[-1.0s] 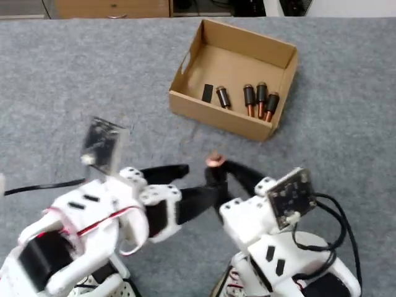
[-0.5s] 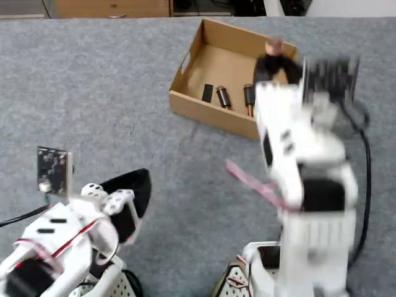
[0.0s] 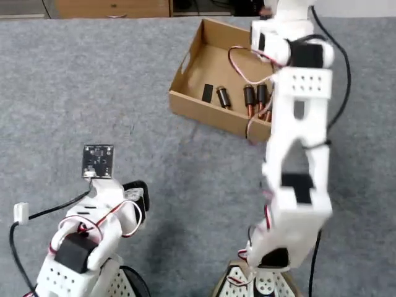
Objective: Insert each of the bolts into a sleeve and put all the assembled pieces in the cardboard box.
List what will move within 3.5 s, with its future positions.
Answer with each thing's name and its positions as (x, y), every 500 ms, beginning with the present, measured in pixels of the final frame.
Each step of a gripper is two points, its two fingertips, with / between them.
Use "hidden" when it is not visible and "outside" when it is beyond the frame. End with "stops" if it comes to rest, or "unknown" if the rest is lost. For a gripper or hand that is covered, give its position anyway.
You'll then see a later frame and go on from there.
copper bolt in black sleeve: (266, 30) (264, 80) (256, 98) (247, 105) stops
copper bolt in black sleeve: (249, 100) (249, 100) (245, 100) (229, 98) stops
left gripper: (141, 184)/(145, 187) (143, 190)/(147, 195) (143, 192)/(148, 196) (140, 192)/(144, 197) (128, 190)/(132, 194) (119, 191)/(124, 194) (117, 191)/(122, 194) (116, 202)/(122, 205)
right gripper: (259, 26)/(273, 25) (257, 81)/(270, 81) (253, 91)/(268, 92) (263, 66)/(280, 68) (279, 73)/(290, 70) (254, 154)/(260, 153) (234, 184)/(239, 183) (235, 194)/(241, 192)

